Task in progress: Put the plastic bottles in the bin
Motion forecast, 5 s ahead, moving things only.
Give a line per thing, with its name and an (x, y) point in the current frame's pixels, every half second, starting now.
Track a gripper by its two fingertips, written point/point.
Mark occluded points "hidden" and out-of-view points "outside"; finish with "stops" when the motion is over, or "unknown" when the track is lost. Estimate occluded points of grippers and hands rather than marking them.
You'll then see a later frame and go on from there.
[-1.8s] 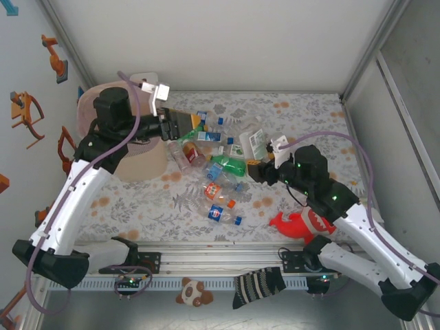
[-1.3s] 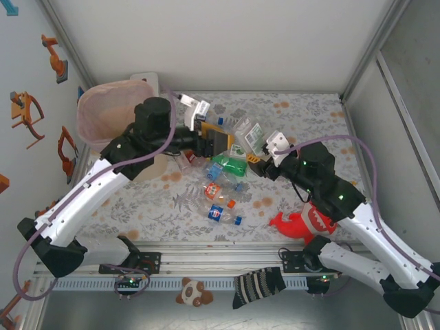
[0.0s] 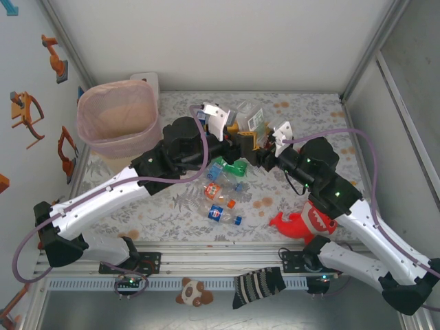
clear bottle with white-green label: (253, 127) (229, 115) (205, 103) (180, 95) (151, 100) (121, 105) (116, 112) (117, 118) (118, 124) (122, 126) (123, 127)
robot's left gripper: (247, 127)/(257, 136) (247, 128)/(255, 135) (228, 119)/(237, 125) (163, 87)/(174, 89) (108, 79)/(114, 74) (111, 104)/(113, 97) (123, 113)/(124, 105) (129, 116)/(128, 108) (132, 125)/(129, 112) (132, 125)/(128, 105) (126, 115)/(119, 93)
robot's right gripper: (244, 141)/(258, 128) (243, 141)/(258, 128) (248, 145)/(267, 129) (250, 147)/(268, 131) (252, 147)/(271, 131) (255, 148)/(274, 132) (253, 149)/(273, 133) (255, 150)/(274, 135) (255, 151)/(274, 136) (254, 151)/(273, 136) (246, 159)/(263, 144)

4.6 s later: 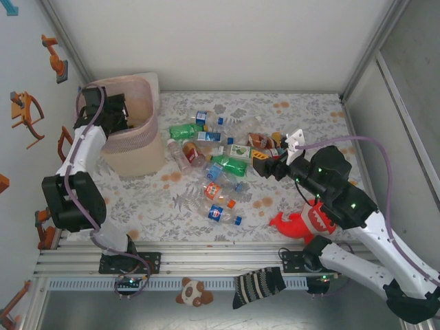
Pepsi bottle: (220, 214) (220, 214) (220, 214) hidden hidden hidden hidden hidden (215, 173) (214, 157) (208, 149)
robot's left gripper: (131, 122)/(126, 101) (124, 114)/(118, 92) (119, 108)/(115, 84) (124, 111)/(127, 92) (129, 123)/(134, 106) (130, 126)/(135, 109) (130, 129)/(135, 111) (129, 130)/(136, 114) (143, 122)/(150, 115) (182, 127)/(186, 135) (202, 141)/(204, 159)
robot's right gripper: (253, 151)/(271, 137) (244, 162)/(259, 147) (230, 190)/(241, 174) (227, 215)/(236, 199) (218, 224)/(225, 206) (219, 226)/(226, 209) (223, 227)/(229, 214) (220, 219)/(227, 207) (216, 194)/(225, 182) (211, 171)/(221, 159) (200, 167)/(208, 154)

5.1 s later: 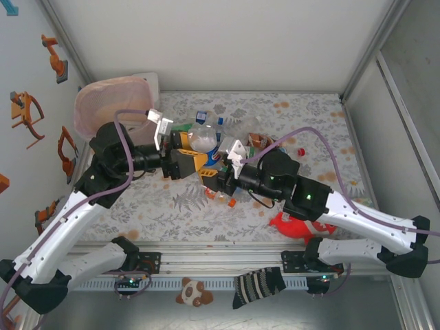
Pepsi bottle: (206, 148) (204, 154) (203, 152) (202, 145) (179, 119) (138, 96) hidden hidden hidden hidden hidden
robot's left gripper: (204, 142)/(206, 159) (211, 155)/(205, 175) (211, 158)/(206, 172) (210, 152)/(206, 167) (191, 115)/(200, 125) (127, 91)/(141, 93) (120, 97)/(133, 96) (139, 122)/(149, 119) (144, 143)/(155, 139) (138, 139)/(152, 134) (135, 135)/(150, 131)
robot's right gripper: (198, 169)/(206, 156) (197, 180)/(202, 165) (197, 181)/(200, 166) (208, 182)/(215, 161) (228, 178)/(240, 159) (227, 178)/(239, 161) (226, 177)/(239, 160) (228, 177)/(241, 160) (228, 176)/(241, 160) (229, 167)/(245, 154) (223, 176)/(236, 166)

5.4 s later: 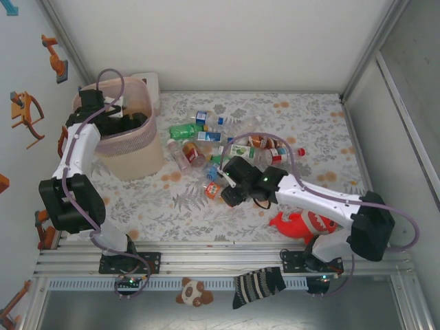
orange-label Fanta bottle: (216, 192) (215, 193) (214, 193) (212, 191) (207, 182) (205, 166) (208, 146) (217, 125) (217, 117) (214, 119) (214, 119)
water bottle with light blue label: (222, 177) (222, 176) (223, 176) (219, 176) (213, 178) stops
robot's left gripper: (133, 129)/(148, 125) (132, 128)/(147, 124) (131, 127)/(146, 123) (127, 124)/(143, 121) (119, 117)/(137, 116) (112, 108)/(131, 106) (136, 90)/(148, 91) (182, 98)/(185, 114) (213, 113)/(209, 138) (221, 119)/(216, 140) (221, 120)/(217, 139)
robot's right gripper: (227, 195)/(237, 185) (223, 206)/(232, 196) (226, 210)/(232, 203) (225, 208)/(230, 202) (219, 203)/(224, 197) (217, 188)/(222, 181) (214, 171)/(219, 164) (217, 150)/(224, 143) (209, 148)/(213, 140) (206, 152)/(209, 143) (205, 152)/(209, 144)

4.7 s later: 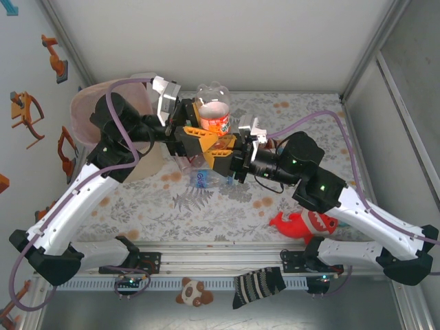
orange-label Fanta bottle: (214, 119) (214, 120) (205, 116) (163, 93) (113, 92) (102, 112) hidden hidden hidden hidden hidden
robot's left gripper: (221, 119)/(216, 140) (220, 121)/(217, 139) (213, 118)/(214, 134) (160, 89)/(172, 97) (105, 94)/(119, 94) (104, 120)/(116, 118) (117, 148)/(127, 146) (122, 156)/(136, 152) (119, 148)/(135, 144) (113, 137)/(131, 133) (105, 124)/(124, 120)
robot's right gripper: (206, 152)/(209, 143) (206, 153)/(209, 144) (219, 157)/(227, 143) (227, 157)/(237, 144) (225, 159)/(235, 146) stops

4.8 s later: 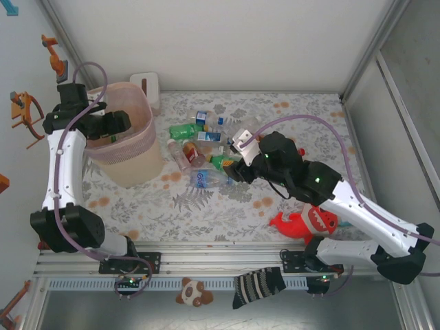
water bottle with light blue label: (210, 179) (210, 179) (210, 179) (210, 179) (208, 178) (205, 181) (202, 185) (199, 188) (201, 178) (205, 153) (218, 121)
robot's left gripper: (109, 128)/(127, 123) (94, 126)/(115, 121) (117, 130)/(135, 130) (148, 142)/(162, 145) (149, 142)/(163, 145) (150, 143)/(164, 145) (150, 143)/(164, 146) (151, 143)/(165, 146) (152, 143)/(166, 145) (161, 136)/(174, 139) (192, 121)/(205, 128)
robot's right gripper: (225, 162)/(236, 149) (225, 161)/(235, 149) (233, 170)/(240, 158) (233, 186)/(235, 175) (226, 188)/(227, 178) (224, 190)/(224, 180) (220, 193)/(221, 183) (218, 194)/(218, 187) (219, 193)/(220, 186) (220, 168)/(225, 161) (224, 143)/(231, 139)

